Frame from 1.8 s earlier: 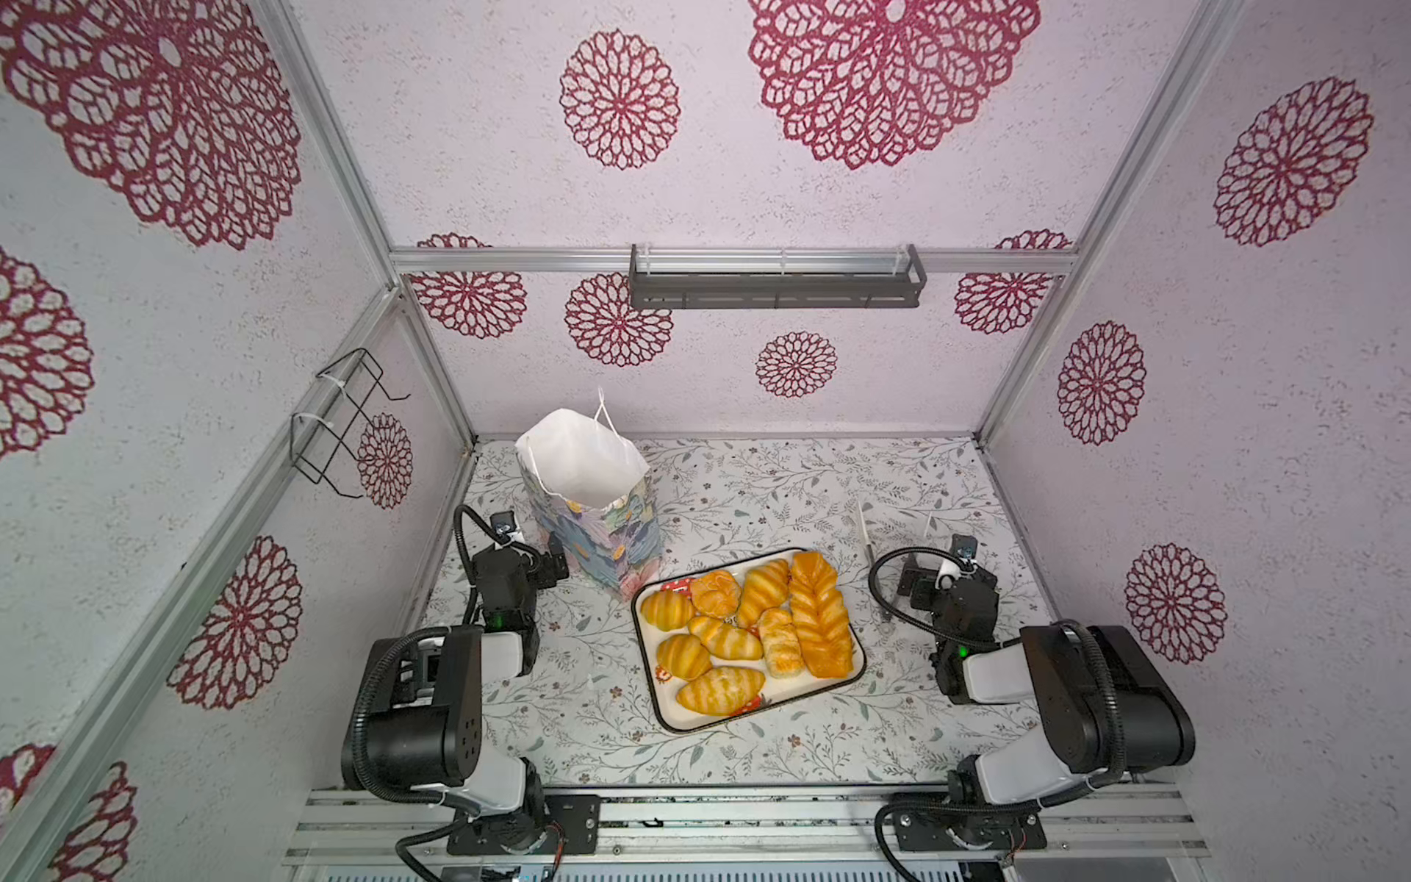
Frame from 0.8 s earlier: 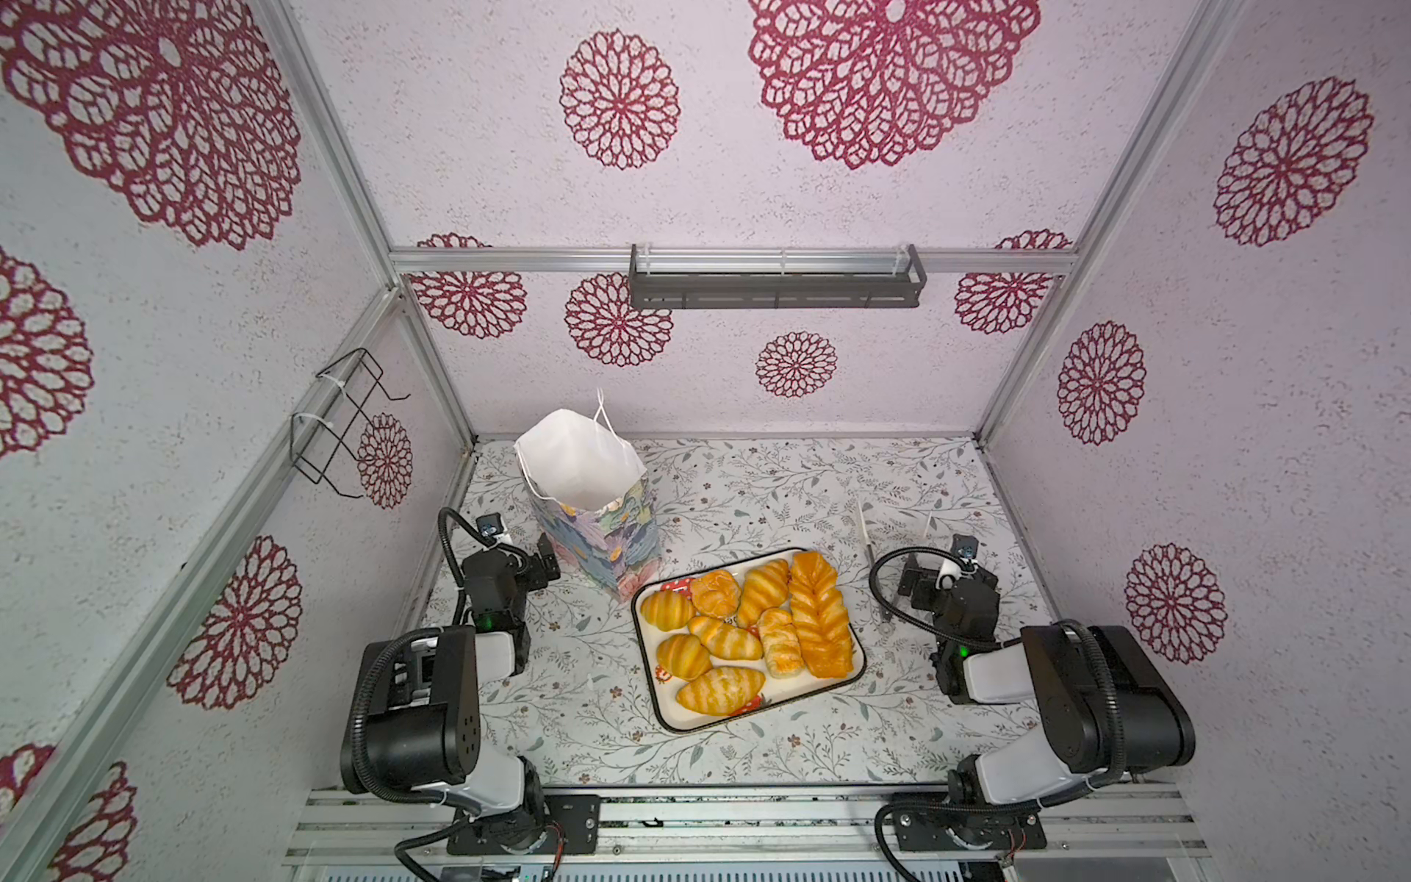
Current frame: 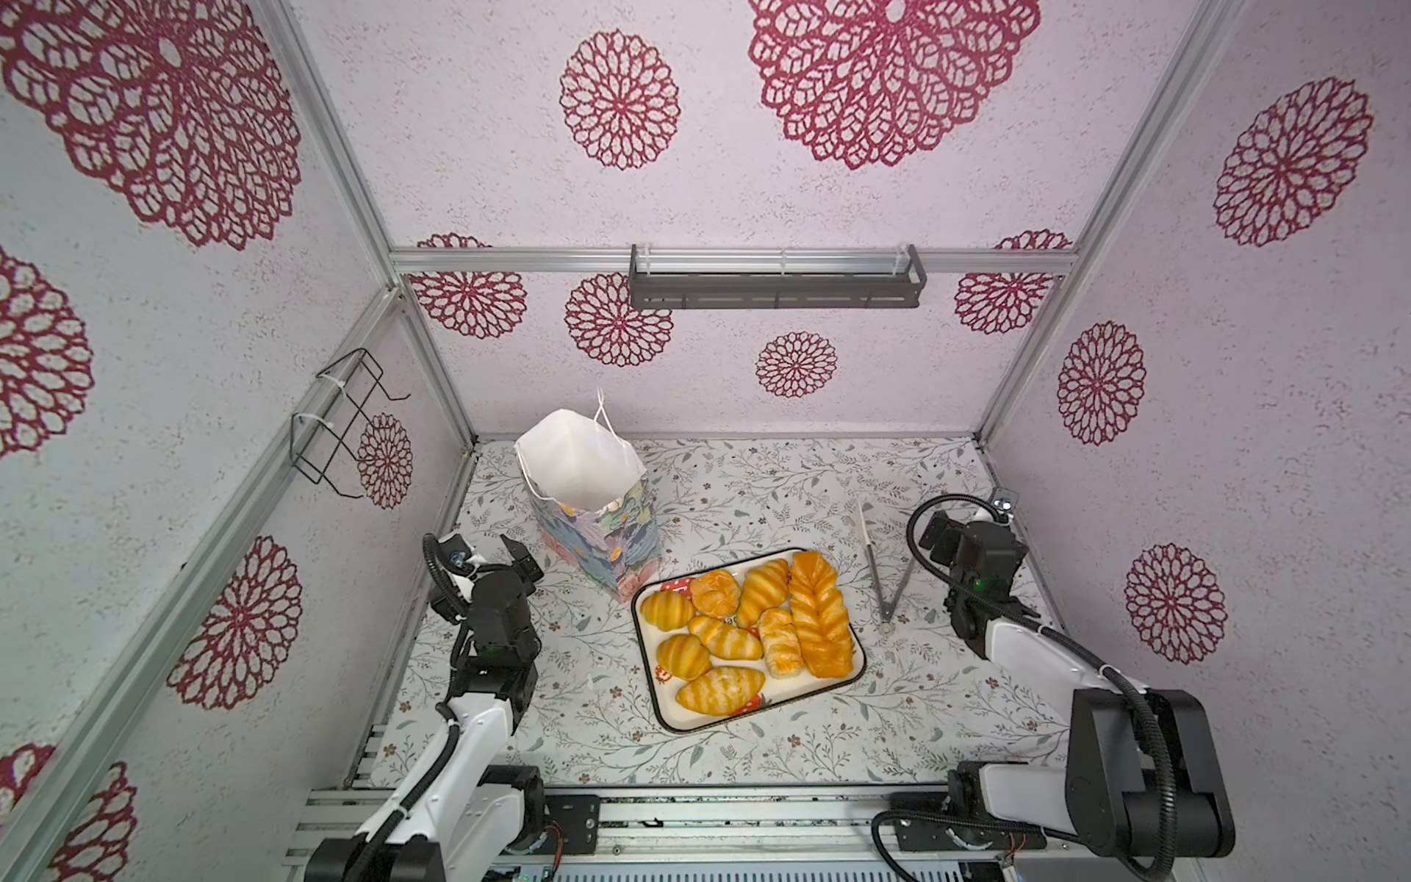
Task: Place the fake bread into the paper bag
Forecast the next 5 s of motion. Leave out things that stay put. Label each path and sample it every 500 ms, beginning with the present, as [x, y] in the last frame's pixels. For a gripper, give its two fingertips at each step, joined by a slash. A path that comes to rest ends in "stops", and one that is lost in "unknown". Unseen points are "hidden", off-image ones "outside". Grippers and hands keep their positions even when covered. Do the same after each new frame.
robot's left gripper: [446, 574]/[503, 539] [433, 588]/[487, 541] [464, 516]/[526, 485] [485, 478]/[535, 457] [506, 468]/[524, 460] [495, 467]/[503, 463] [493, 465]/[512, 456] [499, 477]/[521, 468] [506, 474]/[511, 472] stops
robot's right gripper: [943, 514]/[1001, 536] [947, 523]/[1002, 554] [916, 546]/[971, 571] [910, 550]/[965, 574] [900, 561]/[956, 582] [884, 574]/[938, 592] [874, 577]/[928, 592] [865, 577]/[918, 591] stops

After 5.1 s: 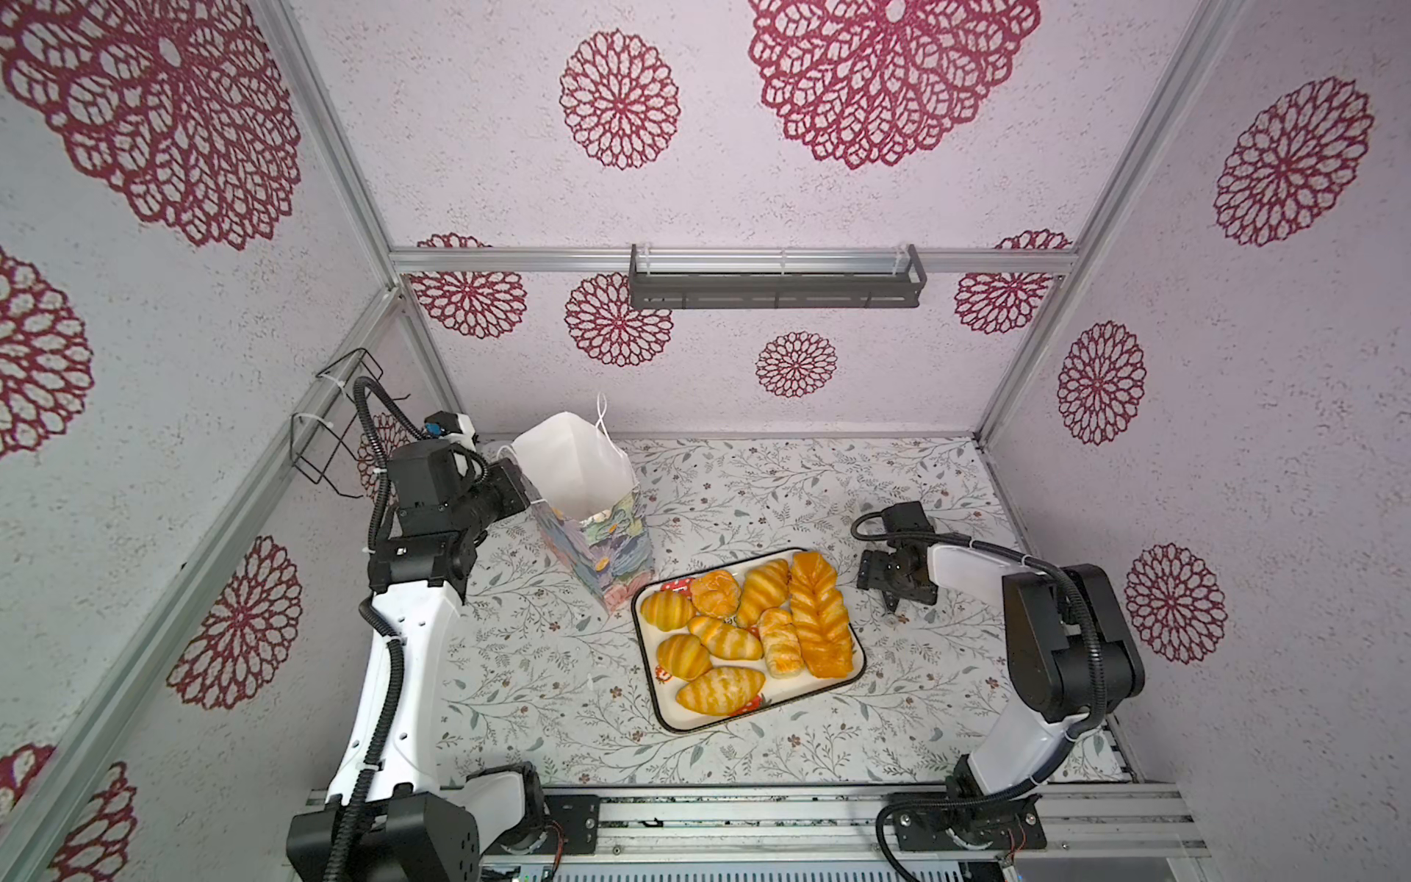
white-tipped metal tongs: [891, 553] [891, 553] [891, 553] [893, 553] [894, 544] [894, 541] [886, 555] [879, 568] [873, 588] [866, 609] [858, 617]
robot's right gripper: [866, 579]/[912, 590] [868, 580]/[909, 589] [873, 580]/[906, 587] [877, 580]/[902, 585] [884, 569]/[905, 574] [889, 569]/[909, 574] [880, 577]/[900, 581] [869, 599]/[890, 602] [872, 622]/[892, 625] [868, 645]/[891, 648] [863, 655]/[888, 658]

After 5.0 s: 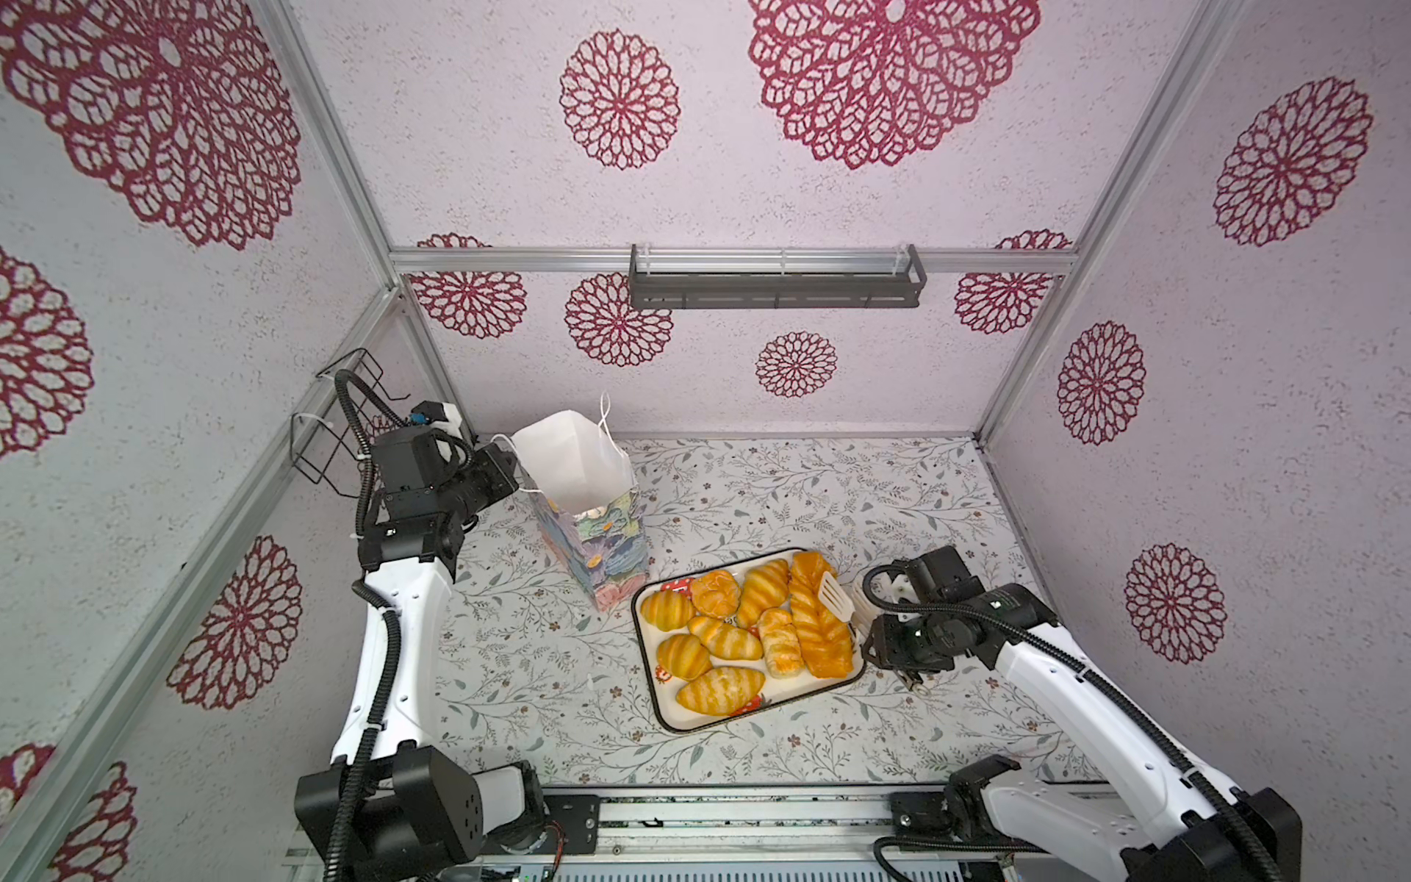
white-tipped metal tongs: [858, 617] [855, 624] [855, 626] [855, 626] [858, 626] [860, 624] [864, 602] [842, 565] [814, 526] [757, 490] [708, 453]
long braided bread loaf: [820, 615] [820, 615] [820, 615] [820, 615] [820, 615] [822, 609] [822, 587] [794, 541] [758, 494] [696, 455] [645, 419]
robot's right gripper: [863, 655]/[888, 658] [860, 663]/[886, 666] [859, 667]/[885, 670] [859, 666]/[882, 669] [862, 667]/[880, 668] [865, 661]/[879, 663] [867, 641]/[880, 642] [854, 601]/[866, 602] [812, 559]/[824, 559] [760, 529]/[771, 527] [715, 488]/[727, 484]

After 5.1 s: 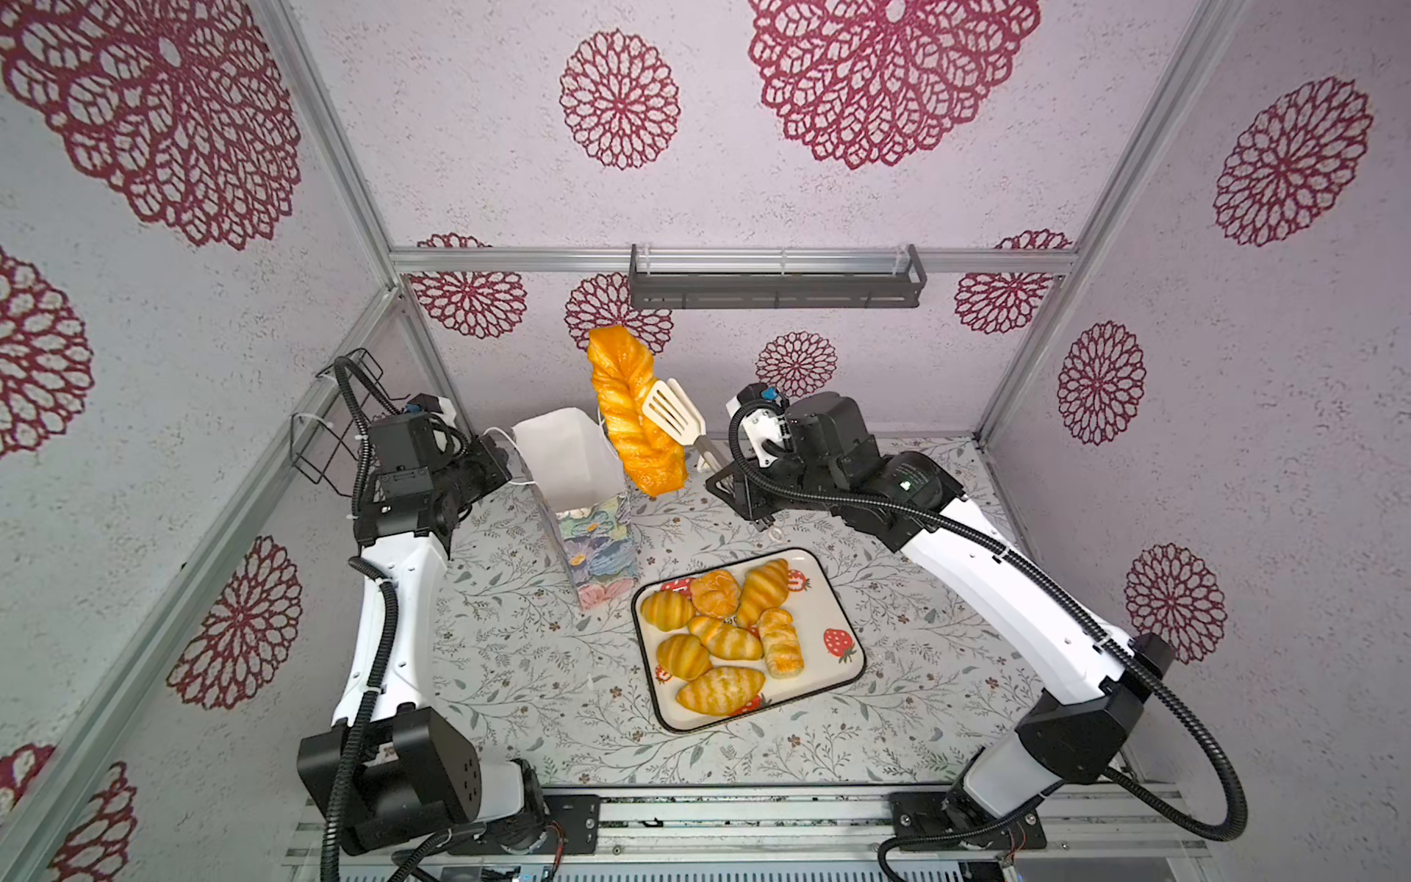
white-tipped metal tongs: [699, 445] [663, 434] [637, 432] [622, 434] [616, 446] [623, 450] [638, 459] stops
long braided bread loaf: [635, 412] [597, 404] [572, 405] [559, 408] [555, 422] [564, 428] [581, 437] stops
robot's right gripper: [708, 485]/[719, 481] [672, 466]/[684, 463] [651, 472]/[661, 468] [636, 470]/[647, 466] [629, 478]/[640, 474] [637, 479]/[647, 475] [655, 493]/[666, 489] [665, 486]/[676, 482] [661, 497]/[673, 493] stops

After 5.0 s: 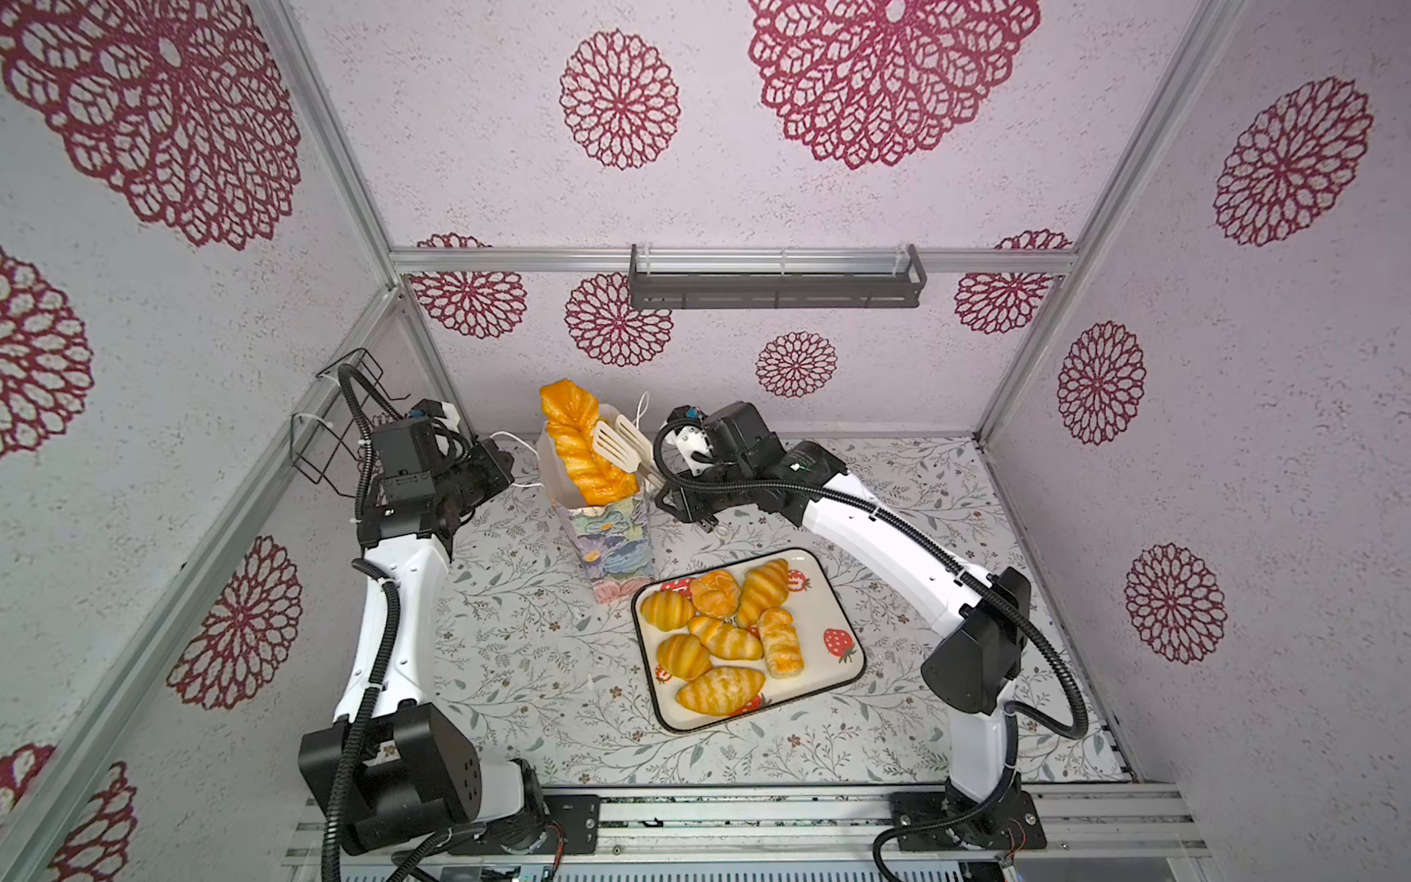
white-tipped metal tongs: [644, 465] [649, 463] [657, 450] [686, 437] [719, 448] [765, 463] [806, 512] [814, 558] [818, 591] [825, 624] [816, 642]
long braided bread loaf: [586, 443] [593, 512] stops
robot's right gripper: [658, 500]/[674, 494] [655, 501]/[677, 493] [657, 487]/[679, 479] [687, 469]/[710, 460] [721, 477]/[745, 469] [764, 490]/[788, 484] [801, 541]/[824, 539] [805, 588]/[829, 588] [820, 623]/[844, 623] [823, 657]/[848, 657] [819, 676]/[846, 675]

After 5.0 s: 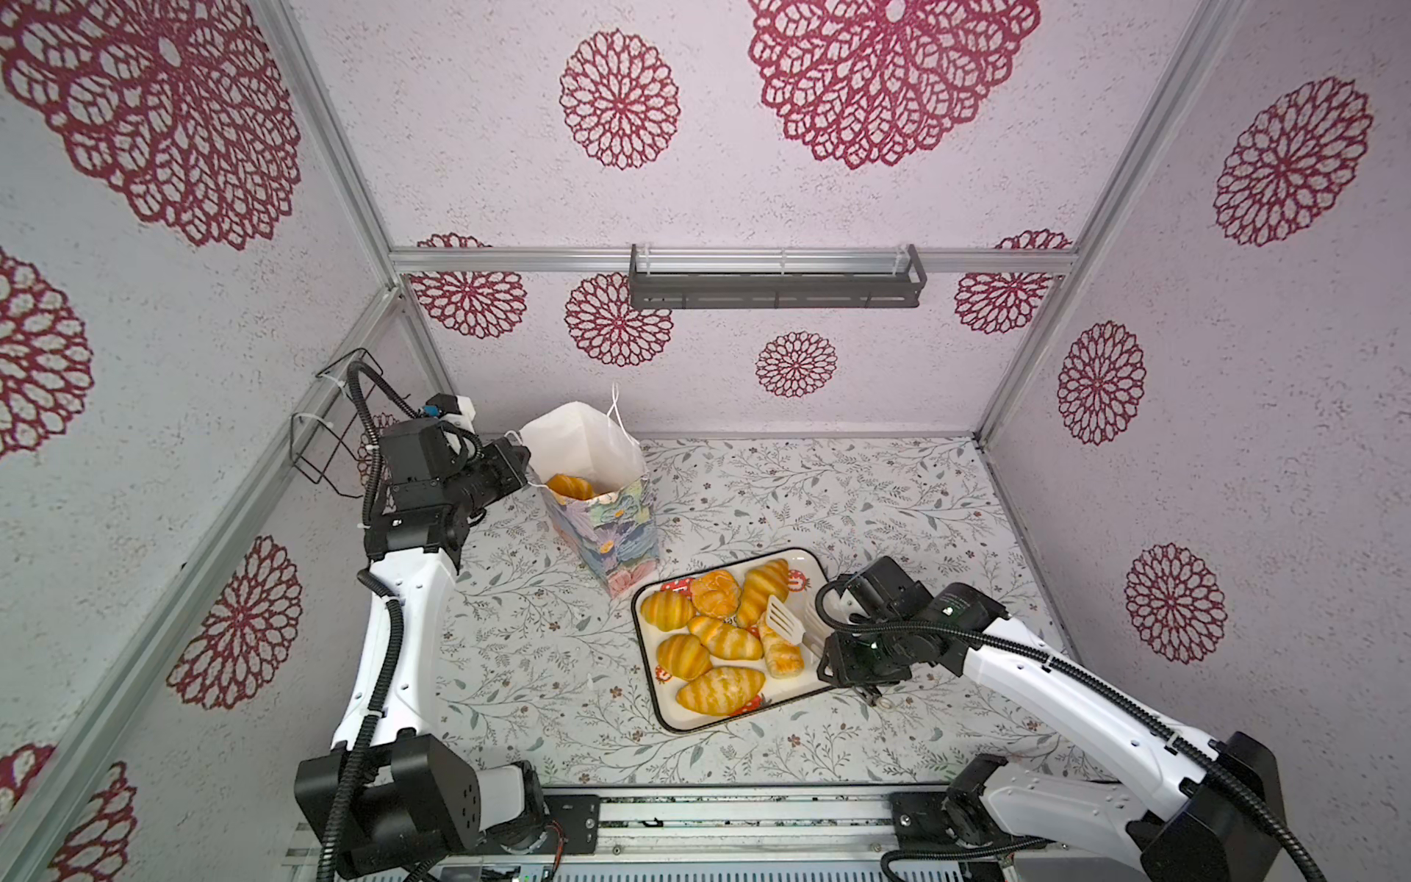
white-tipped metal tongs: [816, 642] [811, 648] [809, 656] [809, 659] [813, 658] [820, 656] [814, 635] [801, 601] [788, 567] [767, 528] [743, 490]
small rectangular bread roll: [780, 642] [780, 642] [780, 642] [780, 642] [783, 640] [788, 636] [779, 610] [763, 570] [746, 529] [724, 489] [698, 447]
robot's right gripper: [819, 676]/[846, 675] [815, 685]/[843, 685] [811, 692]/[839, 690] [810, 694]/[837, 692] [814, 698]/[838, 696] [823, 696]/[842, 694] [826, 674]/[846, 673] [808, 640]/[827, 638] [791, 602]/[809, 599] [771, 565]/[789, 561] [747, 528]/[764, 523]

